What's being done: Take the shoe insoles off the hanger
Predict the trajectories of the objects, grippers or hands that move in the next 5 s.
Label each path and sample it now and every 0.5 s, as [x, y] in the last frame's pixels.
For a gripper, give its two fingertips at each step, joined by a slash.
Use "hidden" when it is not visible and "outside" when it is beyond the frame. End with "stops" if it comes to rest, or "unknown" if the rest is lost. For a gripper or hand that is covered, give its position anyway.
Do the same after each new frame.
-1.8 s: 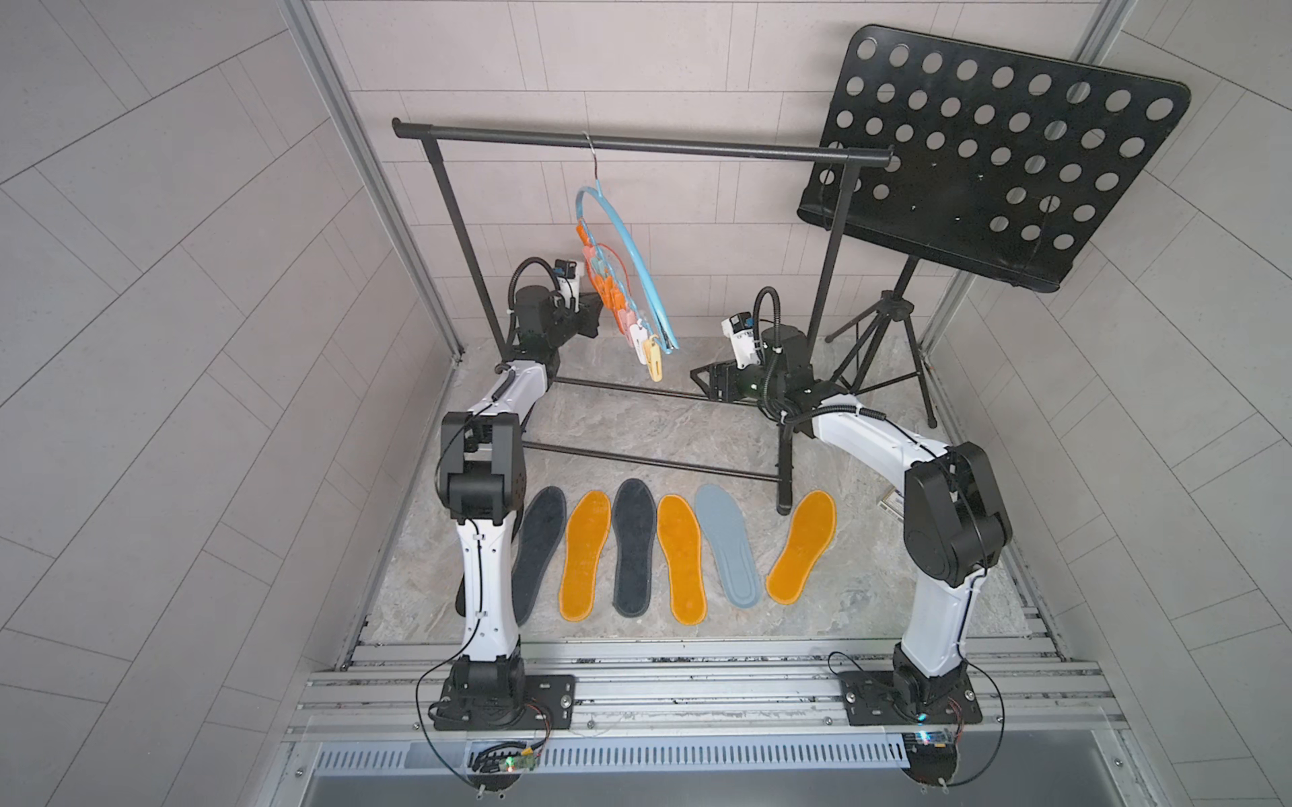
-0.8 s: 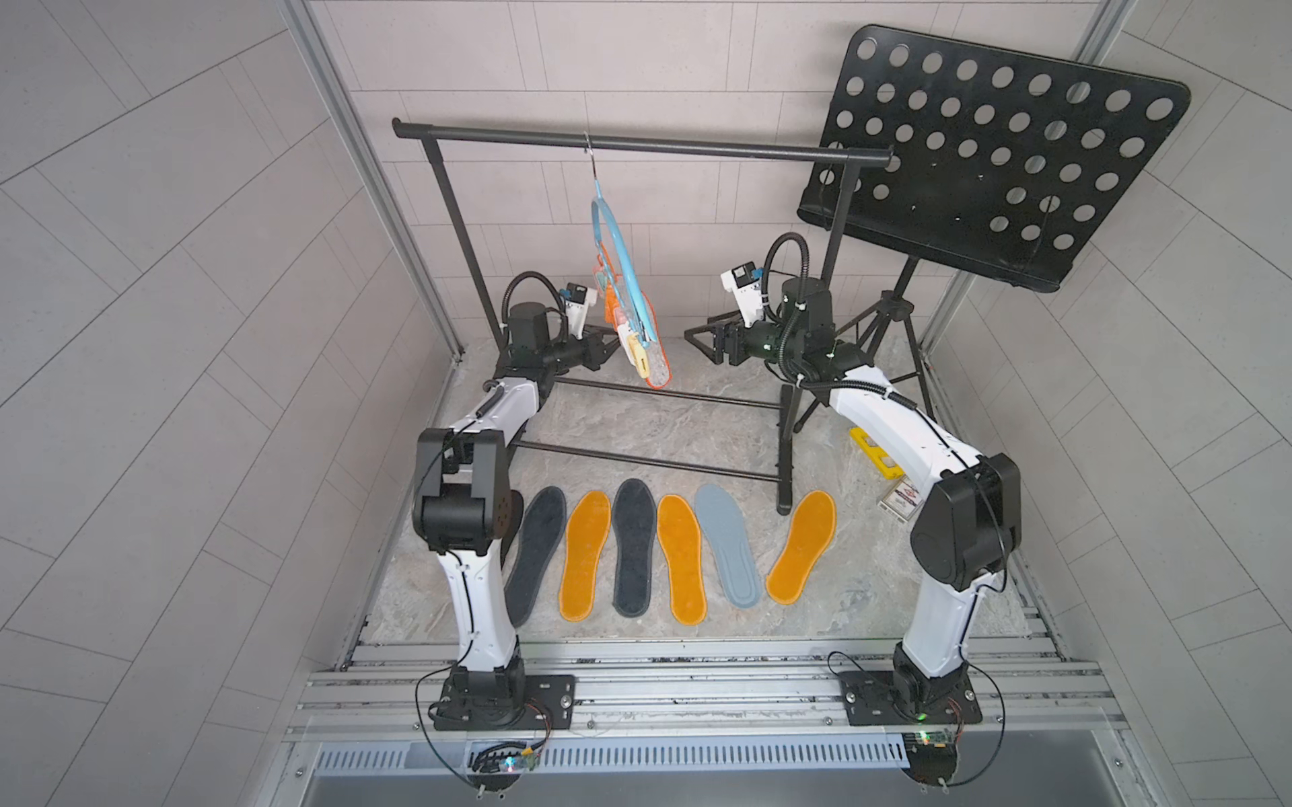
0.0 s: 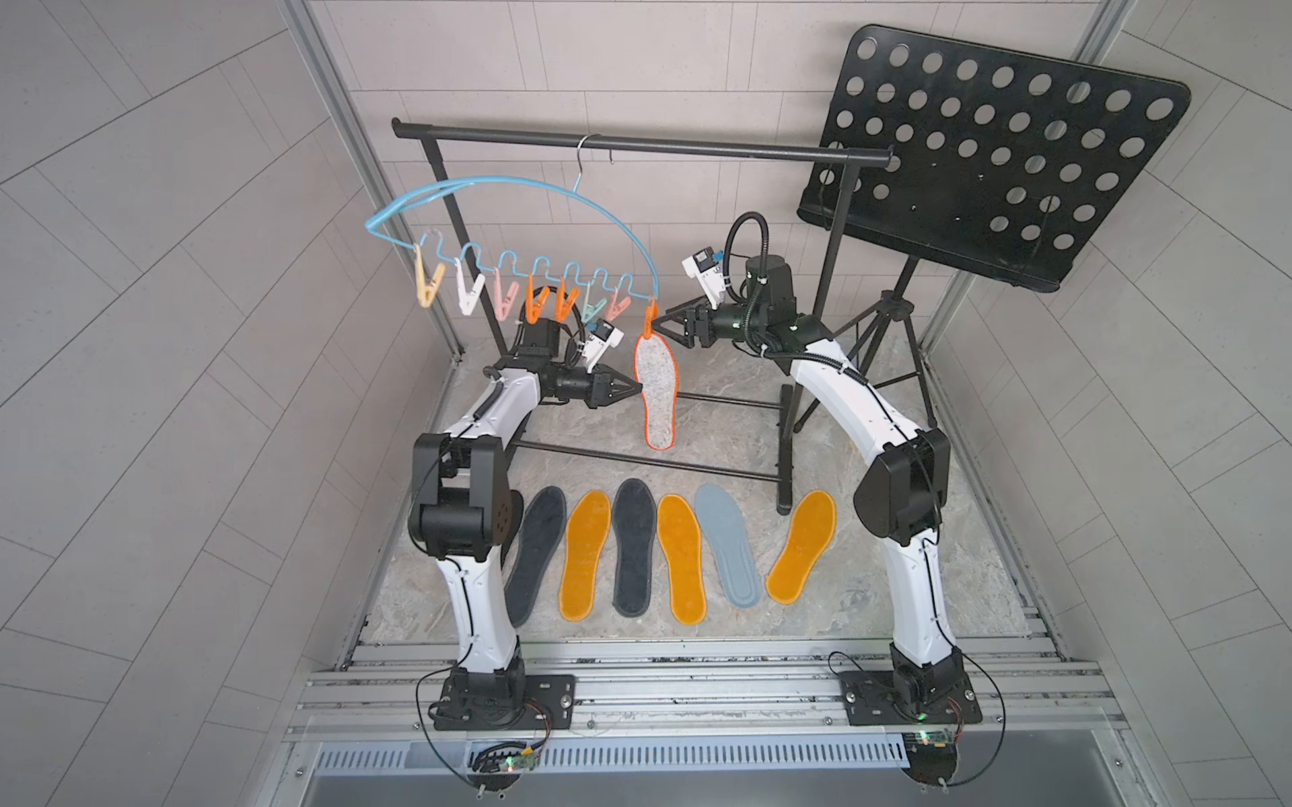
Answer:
white and red insole with orange rim: [656, 389] [658, 391] [654, 395] [630, 452] [616, 494] [622, 508] [631, 517] [642, 520] [676, 519] [773, 512] [814, 533]
blue hanger with colored clips: [523, 252] [511, 256] [513, 256] [518, 251] [529, 254] [576, 249] [570, 270] [561, 282] [575, 278] stops
left gripper: [644, 385]/[644, 389] [646, 387]/[646, 391] [642, 391]/[642, 395] [622, 449]/[622, 455] [611, 492]/[611, 498] [617, 506]/[615, 512] [625, 515]/[623, 521] [636, 518]/[634, 524] [669, 516]/[667, 523] [772, 504]/[767, 508] [814, 518]/[808, 520]
right gripper: [652, 321]/[676, 339] [636, 313]/[646, 325] [632, 313]/[640, 321] [636, 310]/[644, 318] [639, 316]/[655, 329] [671, 366]/[696, 385] [751, 457]/[771, 485] [799, 514]/[821, 553] [814, 533]/[841, 578] [873, 516]/[880, 553] [914, 505]/[915, 535]

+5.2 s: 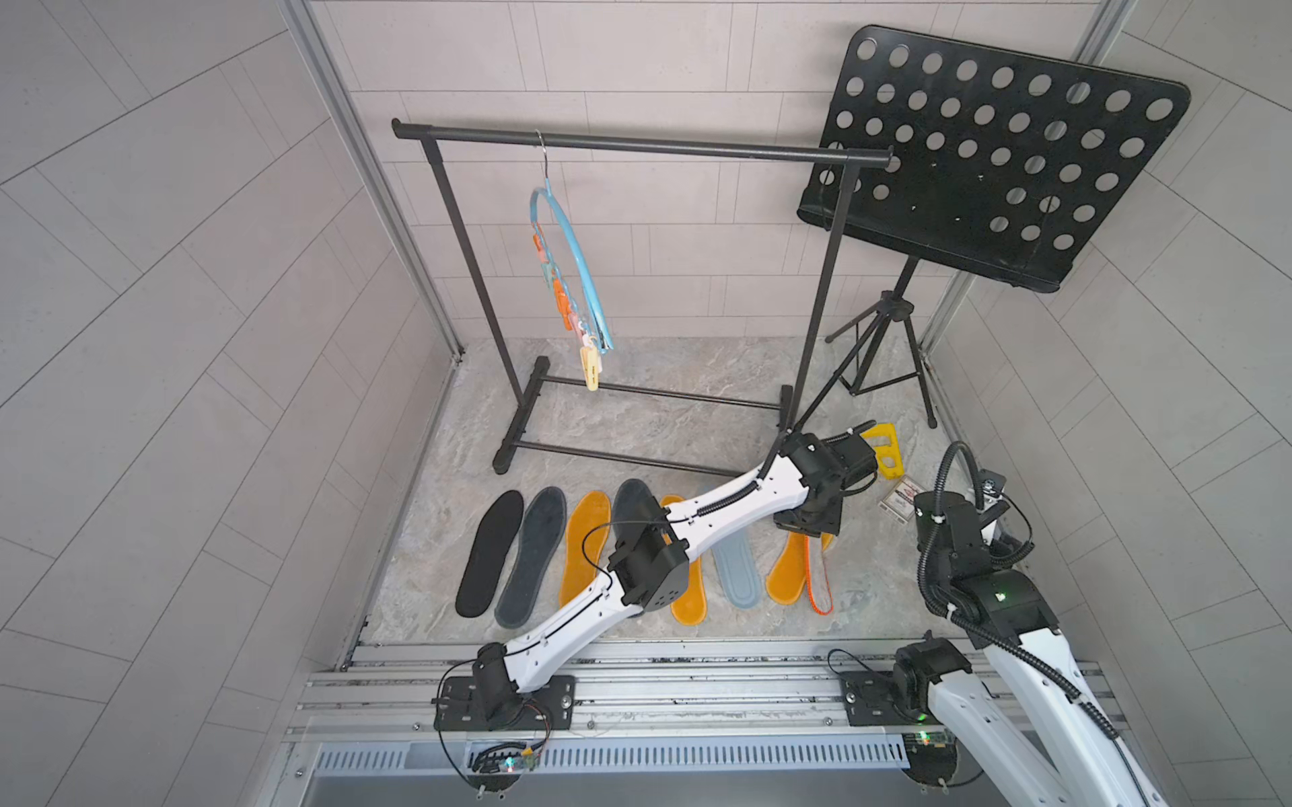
white and red insole with orange rim: [818, 551] [812, 549] [799, 539] [785, 525] [771, 512] [818, 496] [874, 493] [867, 519] [861, 533] stops
left gripper: [818, 533]/[812, 535] [814, 525]/[808, 529] [801, 515]/[795, 520] [782, 507]/[779, 512] [764, 498]/[762, 504] [698, 498]/[693, 515] [628, 505]/[621, 534] [618, 513]/[612, 543] [615, 514]/[608, 545] [614, 514]/[606, 545] [585, 508]/[561, 508]
right gripper: [918, 502]/[923, 533] [889, 502]/[891, 537] [853, 500]/[854, 533] [825, 497]/[827, 520] [797, 494]/[800, 507] [825, 481]/[830, 489] [867, 475]/[872, 479] [858, 494]/[864, 495] [847, 507]/[861, 505] [838, 514]/[866, 510] [832, 476]/[866, 478]

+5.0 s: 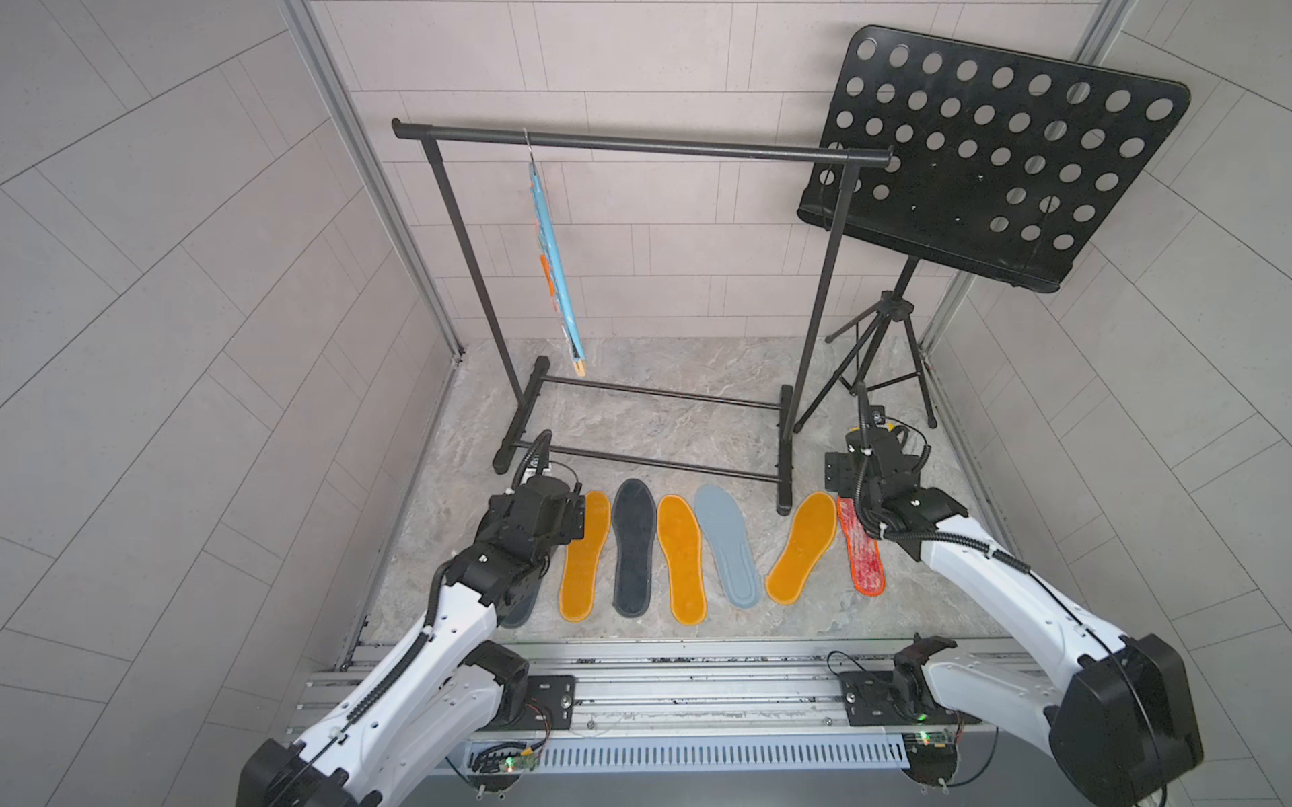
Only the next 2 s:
left gripper: [585, 508]/[561, 508] [551, 476]/[517, 476] [560, 474]/[527, 474] stops

